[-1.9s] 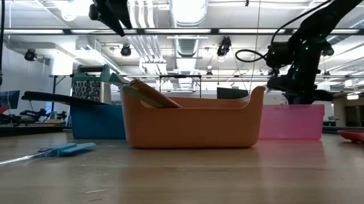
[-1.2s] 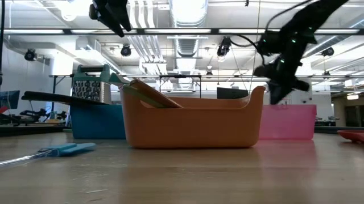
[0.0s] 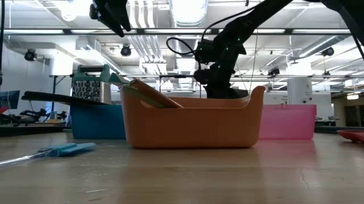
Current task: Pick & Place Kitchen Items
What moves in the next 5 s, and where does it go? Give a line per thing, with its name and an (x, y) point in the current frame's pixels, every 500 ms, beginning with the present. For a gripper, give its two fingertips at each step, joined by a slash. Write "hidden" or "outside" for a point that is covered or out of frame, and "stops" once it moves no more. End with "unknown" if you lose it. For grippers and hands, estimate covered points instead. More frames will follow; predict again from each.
robot's right gripper: (208, 111)/(208, 111) (205, 111)/(205, 111) (242, 93)/(242, 93) (311, 86)/(311, 86) (310, 107)/(310, 107) (299, 112)/(299, 112) (289, 77)/(289, 77) (296, 41)/(296, 41) (330, 30)/(330, 30) outside outside

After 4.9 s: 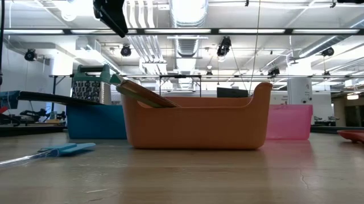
red spoon: (357, 135) (357, 135) (357, 135) (357, 135) (355, 118) (354, 101) (332, 74) (277, 32) (234, 6) (221, 4) (208, 3)
robot's left gripper: (122, 35)/(126, 31) (122, 35)/(125, 31) (123, 35)/(126, 31) (123, 35)/(126, 31) (123, 35)/(126, 30) (123, 35)/(126, 30) (124, 35)/(131, 27) (142, 17)/(150, 5) (167, 8)/outside (186, 12)/outside outside
robot's right gripper: outside (362, 77)/outside outside (349, 148)/outside outside outside (353, 65)/(356, 65) (259, 28)/(261, 29) outside outside outside

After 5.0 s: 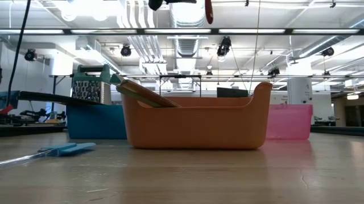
red spoon: (208, 3) (207, 2) (204, 1) (197, 1) hidden hidden (122, 22) (115, 64) (111, 71) (113, 80) (113, 79)
robot's left gripper: outside (198, 10)/outside (197, 6)/outside (203, 2)/outside outside outside (94, 12)/(96, 6) (92, 60)/(95, 55) (106, 70)/(110, 65) (111, 81)/(115, 77) (109, 79)/(123, 63)
robot's right gripper: outside outside outside outside outside outside/(255, 2) outside/(252, 3) (245, 3)/(252, 8) (246, 8)/(252, 11) stops

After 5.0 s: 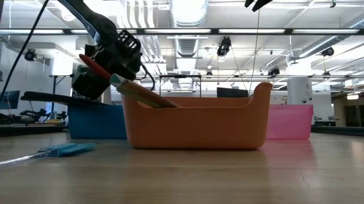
red spoon: (113, 79) (107, 90) (102, 101) stops
robot's left gripper: (109, 79)/(123, 63) (109, 95)/(122, 80) (108, 101)/(119, 93) (134, 42)/(143, 33) outside outside (95, 20)/(110, 6) (81, 74)/(94, 64) (71, 113)/(82, 106) (72, 134)/(81, 129) (86, 146)/(99, 138)
robot's right gripper: (246, 8)/(252, 11) (246, 8)/(252, 11) (246, 8)/(253, 12) (247, 9)/(252, 12) (247, 12)/(253, 15) (264, 21)/(269, 23) (265, 22)/(269, 23) (264, 23)/(269, 24) (264, 23)/(269, 25) (264, 28)/(270, 29) (264, 30)/(271, 31)

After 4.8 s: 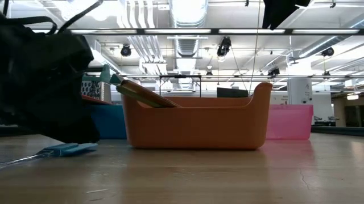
blue spatula with clear handle: (47, 154) (58, 155) (69, 156) (75, 156) (76, 156) (75, 155) (71, 154) (66, 155) (62, 157) (63, 153) (64, 150)
robot's left gripper: (83, 144)/(95, 138) (81, 149)/(88, 145) (60, 159)/(58, 165) (59, 135)/(56, 136) (50, 117)/(40, 107) (44, 167)/(25, 171) (20, 167)/(19, 168) (23, 141)/(18, 138) (22, 97)/(14, 70) (8, 121)/(5, 104) outside

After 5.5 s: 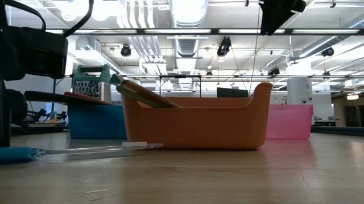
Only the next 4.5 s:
blue spatula with clear handle: (64, 151) (70, 155) (72, 160) stops
robot's left gripper: outside outside outside (61, 91)/(77, 57) (43, 104)/(67, 75) (25, 115)/(52, 90) (10, 135)/(37, 110) outside/(17, 149) (6, 145)/(29, 123) (13, 133)/(36, 103)

